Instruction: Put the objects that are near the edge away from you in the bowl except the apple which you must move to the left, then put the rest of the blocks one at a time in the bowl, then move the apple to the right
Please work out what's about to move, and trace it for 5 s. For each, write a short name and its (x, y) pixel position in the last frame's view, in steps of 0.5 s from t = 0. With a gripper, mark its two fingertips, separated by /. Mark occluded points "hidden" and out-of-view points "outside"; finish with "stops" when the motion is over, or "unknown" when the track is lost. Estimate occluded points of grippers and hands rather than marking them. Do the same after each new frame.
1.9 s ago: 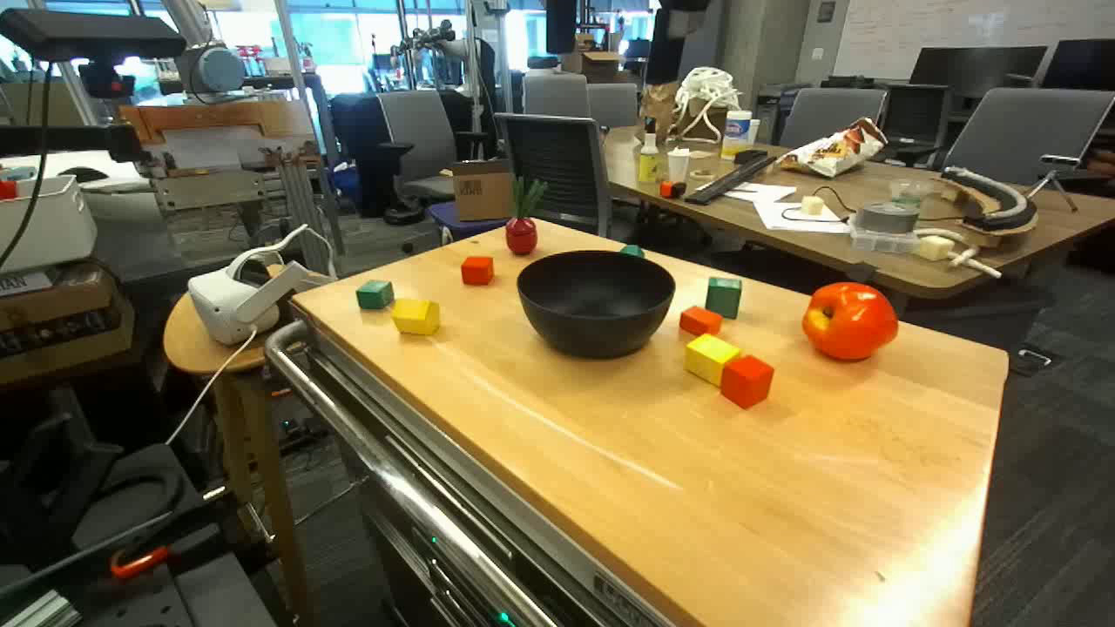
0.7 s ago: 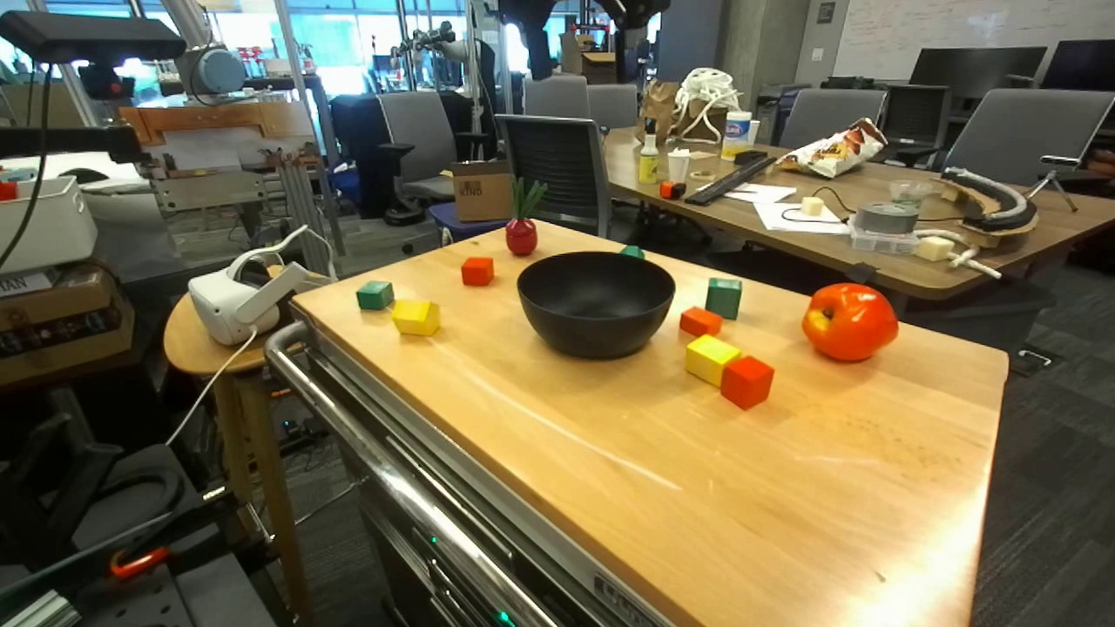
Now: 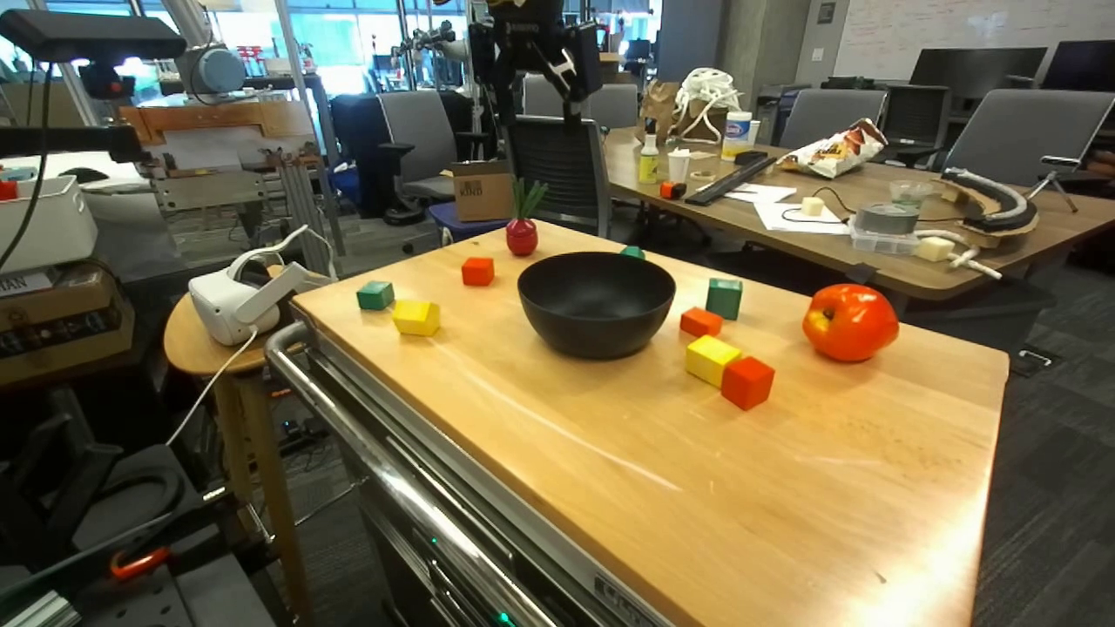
red toy radish with green leaves: (523, 221) (523, 221) (523, 221) (525, 220) (531, 202) (537, 176) (594, 117) (600, 190) (587, 248) (584, 274) (587, 277)
gripper: (571, 135)/(511, 124) (547, 160)/(489, 145) (548, 191)/(495, 178) (562, 208)/(517, 195) (548, 212)/(533, 207) (546, 174)/(543, 173) (603, 84)/(600, 84) (620, 170)/(617, 169) (601, 234)/(599, 233) (596, 228)/(586, 224) (600, 164)/(549, 160)

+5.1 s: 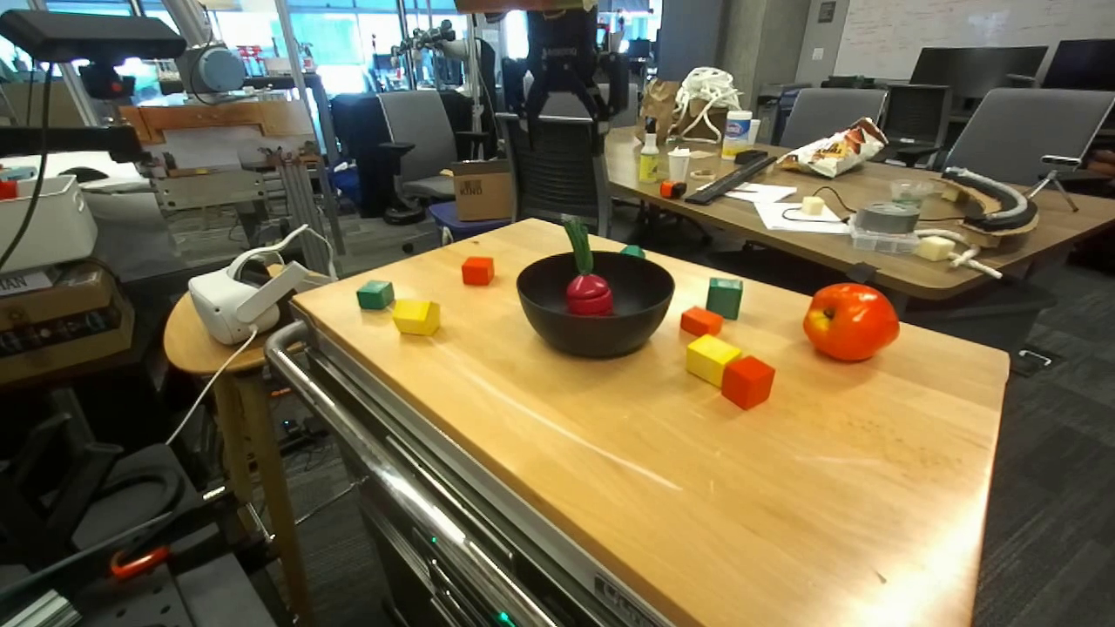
green block: (631, 260) (631, 260) (631, 260) (632, 260) (632, 260) (653, 268) (655, 270) (654, 269) (653, 269) (650, 265) (632, 214)
gripper: (594, 156)/(538, 153) (587, 147)/(520, 142) (613, 181)/(549, 185) (654, 230)/(593, 235) (672, 255)/(620, 261) (675, 267)/(657, 268) (664, 233)/(638, 232) (693, 226)/(637, 220) (678, 276)/(625, 259) (661, 285)/(630, 273) (640, 267)/(615, 259)

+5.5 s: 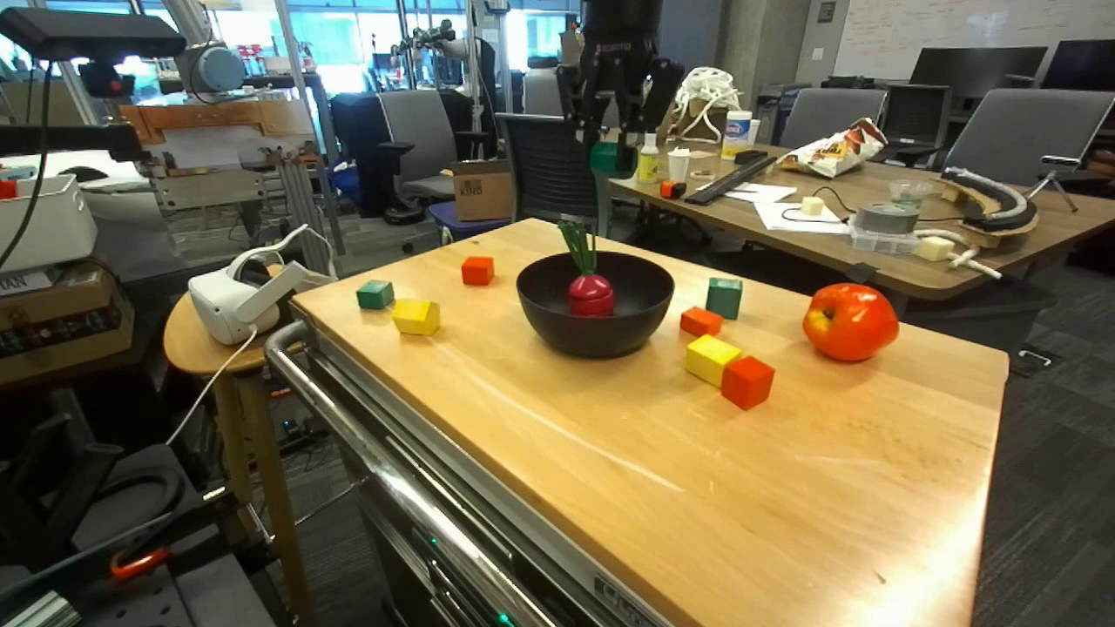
red toy radish with green leaves: (587, 277) (595, 274) (603, 272) (611, 273) stops
green block: (611, 160) (595, 232) (579, 304) (578, 319) stops
green block: (723, 298) (723, 298) (723, 298) (723, 298) (723, 298) (723, 298) (723, 298) (723, 298) (741, 288) (743, 241) (671, 237)
gripper: (621, 173)/(590, 170) (573, 240)/(547, 227) (613, 294)/(580, 277) (707, 197)/(637, 184) (722, 198)/(654, 188) (728, 229)/(660, 216) (747, 296)/(681, 275) (757, 320)/(698, 290) (757, 324)/(728, 308) (780, 238)/(747, 227) (687, 161)/(648, 152)

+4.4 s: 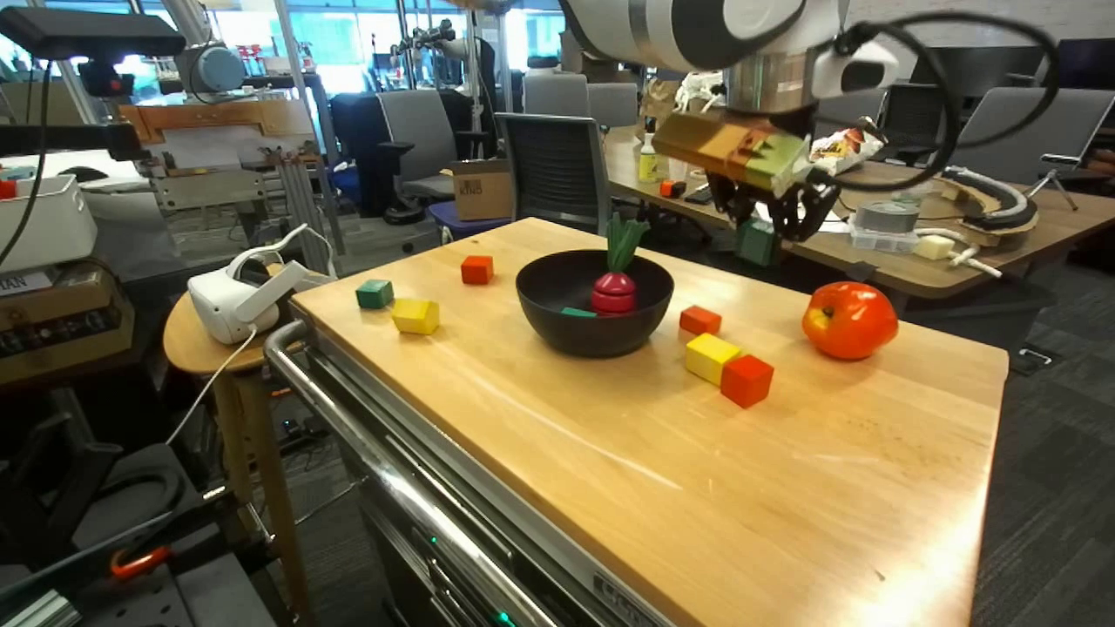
green block: (758, 242) (685, 238) (613, 233) (593, 246) (598, 280) (610, 311) (617, 319) stops
gripper: (776, 268)/(745, 254) (713, 159)/(675, 152) (625, 231)/(588, 216) (608, 272)/(576, 254) (617, 300)/(585, 284) (668, 270)/(606, 244) (773, 188)/(687, 172) (813, 216)/(717, 212) (982, 249)/(853, 252) (950, 263)/(835, 256) (910, 279)/(828, 254)

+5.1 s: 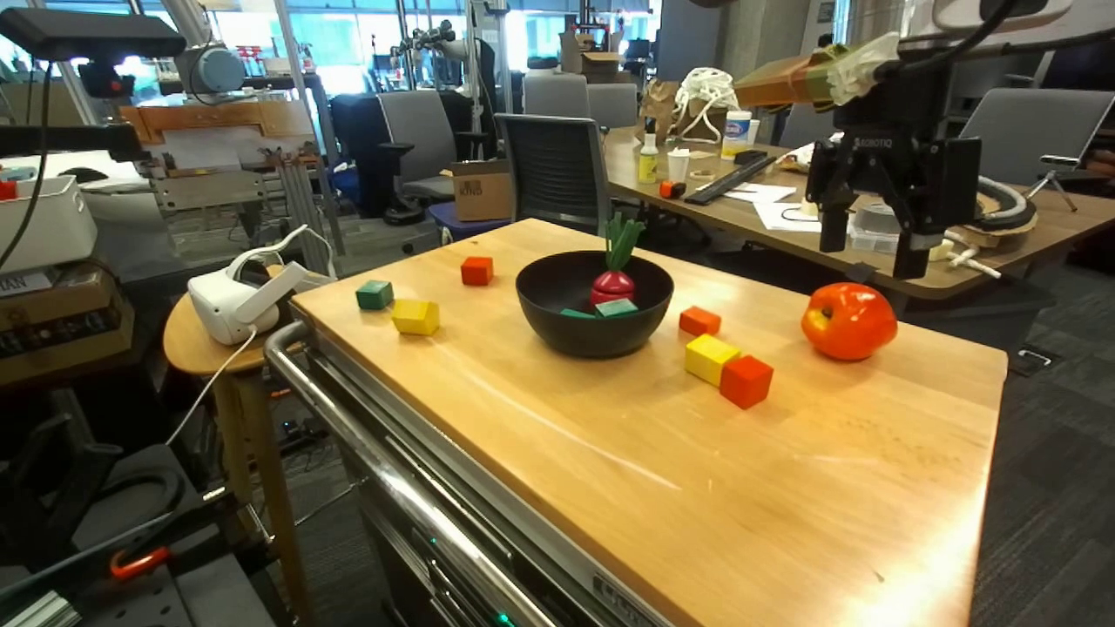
red-orange apple: (850, 320) (850, 320) (849, 319) (841, 305) (824, 249) (704, 150) (599, 156) (566, 184) (533, 213) (516, 228) (517, 228)
gripper: (907, 281)/(834, 255) (897, 289)/(828, 261) (876, 322)/(804, 288) (869, 333)/(806, 304) (865, 251)/(795, 240) (720, 130)/(664, 140) (617, 158)/(563, 163) (588, 200)/(537, 206) (548, 224)/(502, 230) (536, 224)/(487, 230) (550, 187)/(498, 196)

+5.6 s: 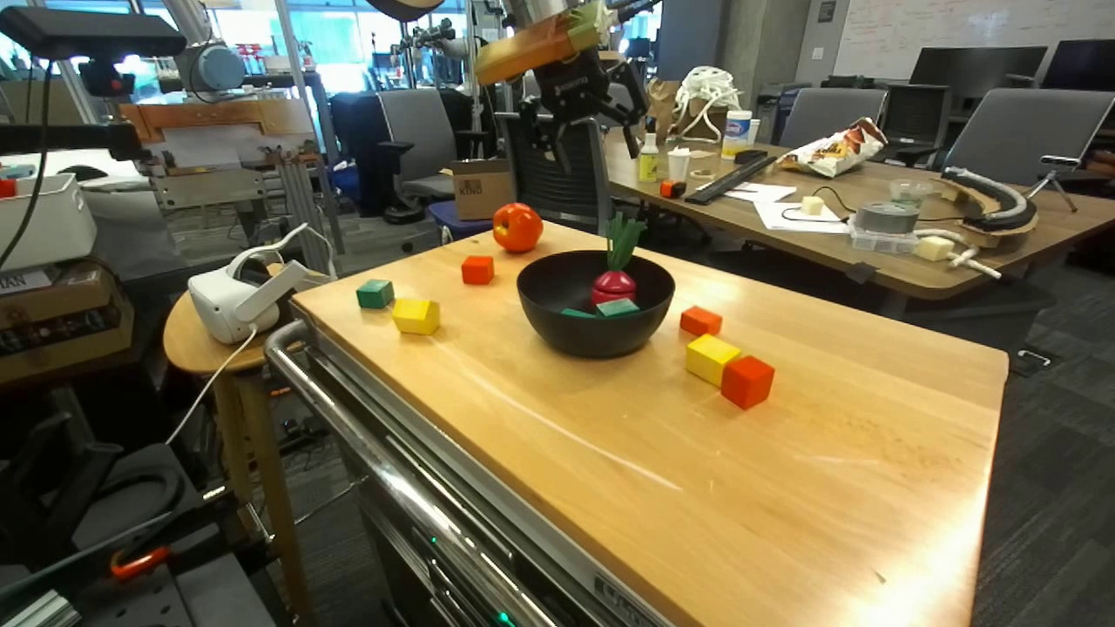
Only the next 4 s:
red block: (477, 270) (477, 270) (477, 270) (477, 270) (477, 270) (475, 269) (486, 253) (523, 218) (582, 247)
gripper: (632, 158)/(568, 176) (597, 199)/(534, 206) (542, 227)/(479, 227) (516, 242)/(453, 239) (499, 263)/(437, 258) (488, 279)/(442, 275) (488, 275)/(463, 274) (545, 219)/(516, 227) (605, 253)/(571, 261)

